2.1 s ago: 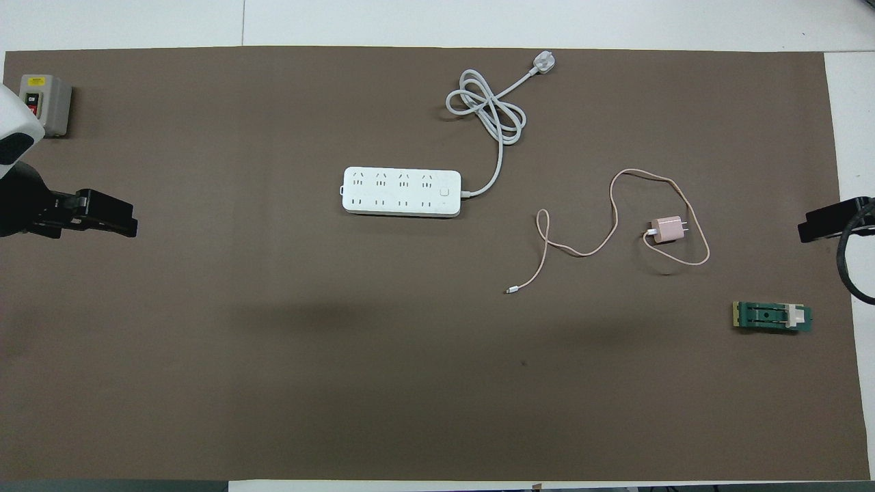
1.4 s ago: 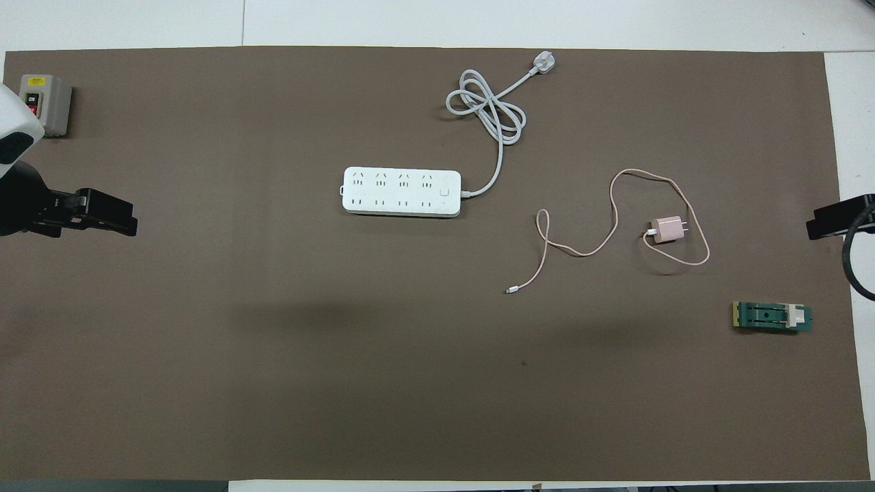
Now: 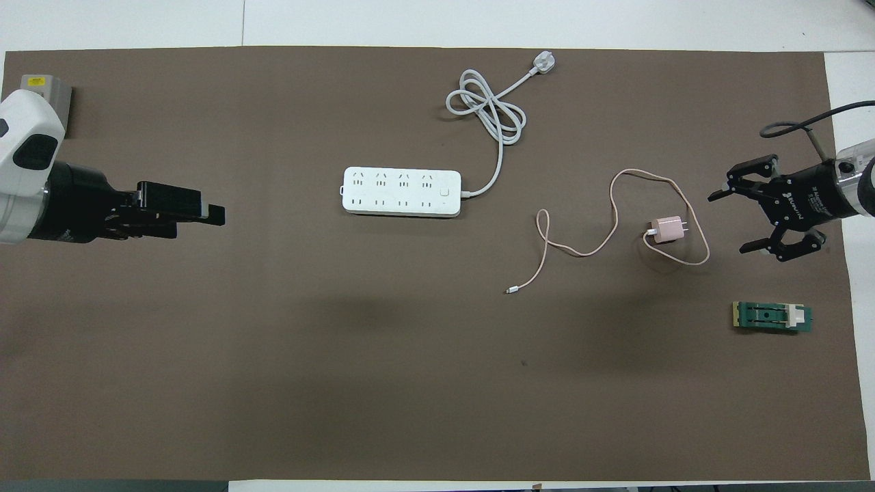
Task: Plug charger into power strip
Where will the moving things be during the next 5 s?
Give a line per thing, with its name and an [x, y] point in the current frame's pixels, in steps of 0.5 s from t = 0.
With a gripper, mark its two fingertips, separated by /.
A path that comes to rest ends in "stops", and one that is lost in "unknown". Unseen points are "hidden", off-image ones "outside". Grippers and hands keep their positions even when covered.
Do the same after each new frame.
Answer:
pink charger with cable: [667, 230] [667, 230] [667, 230] [667, 230] [668, 232] [669, 235] [666, 229] [656, 211] [601, 196] [532, 178] [475, 174]
robot's left gripper: [222, 215]/[177, 229] [295, 198]/[277, 217] [362, 184]/[357, 204] [383, 182]/[388, 199] [415, 184]/[420, 200] [416, 182]/[420, 198] [418, 183]/[422, 198] [424, 185]/[426, 200] [436, 185]/[438, 201] stops
robot's right gripper: [740, 246]/[711, 198] [709, 241]/[691, 193] [690, 246]/[675, 200] [681, 255]/[666, 211] [678, 260]/[664, 215] [676, 253]/[666, 220] [675, 246]/[669, 223] [663, 222]/[657, 197] [606, 210]/[601, 182] [538, 195]/[534, 165] [484, 191]/[483, 160]

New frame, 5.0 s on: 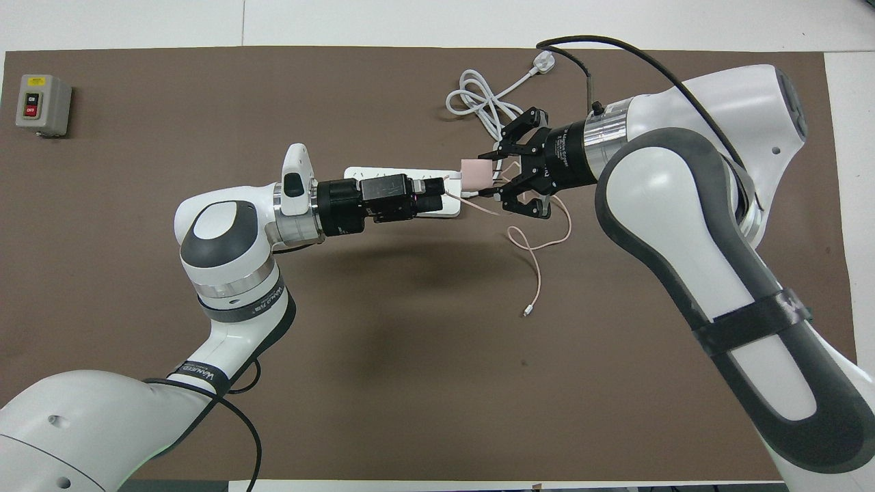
pink charger with cable: [476, 174] [448, 189] [438, 194] [436, 195] [436, 195] [437, 196] [437, 197] [438, 197] [413, 189] [371, 177] [287, 205]
robot's left gripper: [440, 183]/[439, 199] [444, 185]/[441, 200] [445, 184]/[442, 199] [448, 184]/[444, 199] [446, 184]/[443, 199] [427, 175]/[427, 192] [438, 181]/[437, 188] [439, 183]/[439, 188] [431, 175]/[431, 180] [380, 160]/[375, 163] [286, 192]/[276, 196]
robot's right gripper: [484, 191]/[484, 161] [455, 206]/[453, 175] [445, 213]/[443, 183] [446, 213]/[444, 182] [446, 213]/[443, 182] [446, 213]/[444, 182] [447, 212]/[444, 181] [448, 212]/[445, 175] [461, 214]/[460, 153] [510, 176]/[515, 112] [566, 169]/[564, 99]

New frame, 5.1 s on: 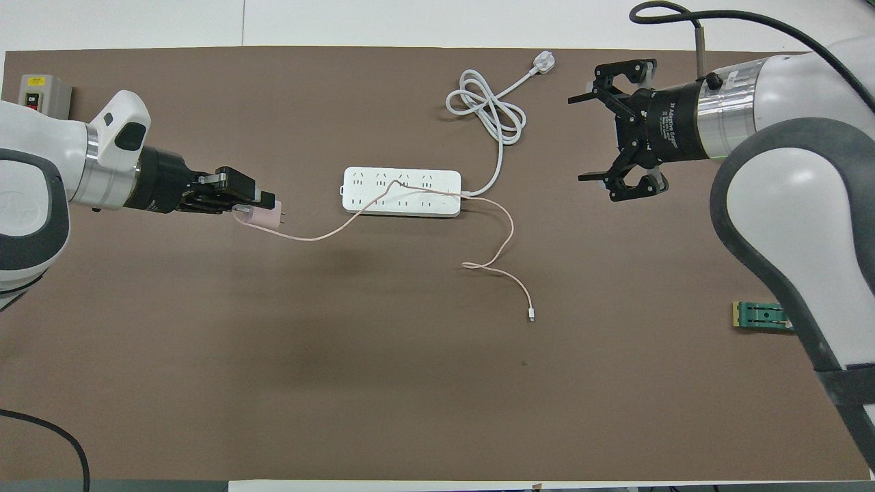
pink charger with cable: [265, 213] [240, 223] [240, 215] [245, 205] [256, 195] [279, 194] [321, 186] [334, 174] [352, 166] [425, 162] [394, 150]
robot's left gripper: [271, 200]/[260, 205] [247, 211]/[231, 216] [237, 193]/[220, 201] [246, 195]/[231, 209] [250, 173]/[240, 191] [272, 181]/[265, 200] [309, 179]/[307, 197] [329, 165]/[328, 182] [325, 160]/[323, 177] [415, 149]/[414, 168] [381, 132]/[382, 150]
robot's right gripper: [583, 173]/[574, 104] [681, 193]/[638, 149] [768, 202]/[703, 194] [823, 231]/[748, 229] [834, 240]/[756, 240] [837, 245]/[758, 246] stops

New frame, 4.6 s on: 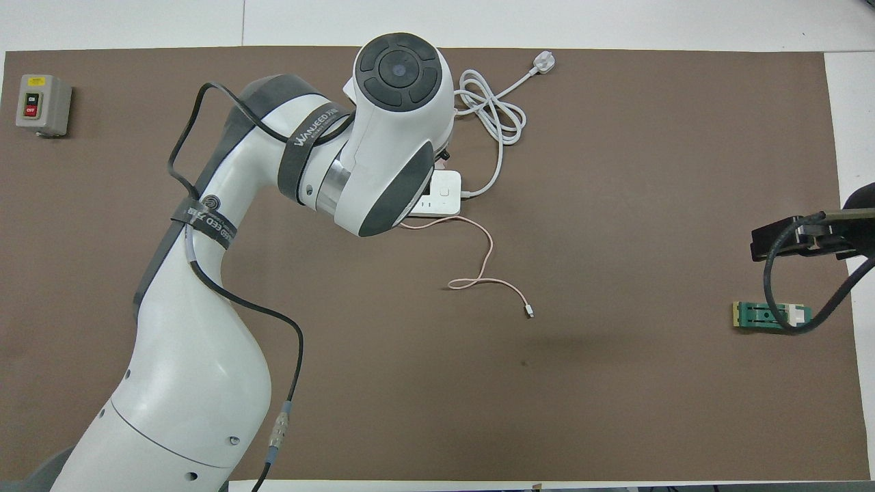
pink charger with cable: [437, 161] [386, 147] [359, 183] [353, 194] [333, 181] [203, 186] [107, 176] [163, 142] [274, 152] [340, 181] [355, 199]
robot's left gripper: [422, 148]/[422, 167] [372, 133]/[372, 151] [346, 173]/[345, 190] [343, 185]/[341, 201] [327, 163]/[322, 179] [206, 175]/[193, 189] [87, 176]/[69, 189] [153, 125]/[149, 143] [264, 137]/[264, 155] [331, 170]/[330, 187] [343, 195]/[342, 212]

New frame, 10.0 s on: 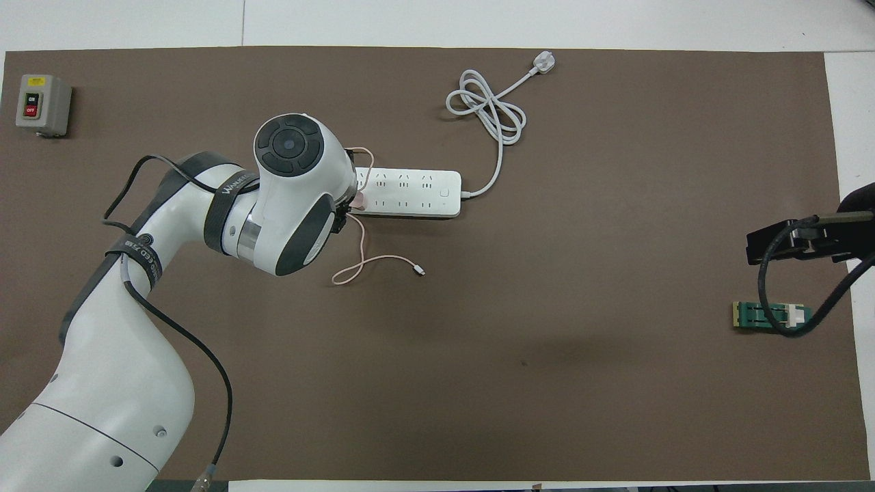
robot's left gripper: [347, 191]/[345, 207] [348, 192]/[345, 207] [348, 192]/[346, 208] [348, 192]/[346, 208] [348, 192]/[346, 208] [348, 191]/[345, 207] [347, 191]/[345, 207] [347, 191]/[345, 207] [348, 179]/[342, 216] [330, 169]/[319, 217] [257, 159]/[225, 209]

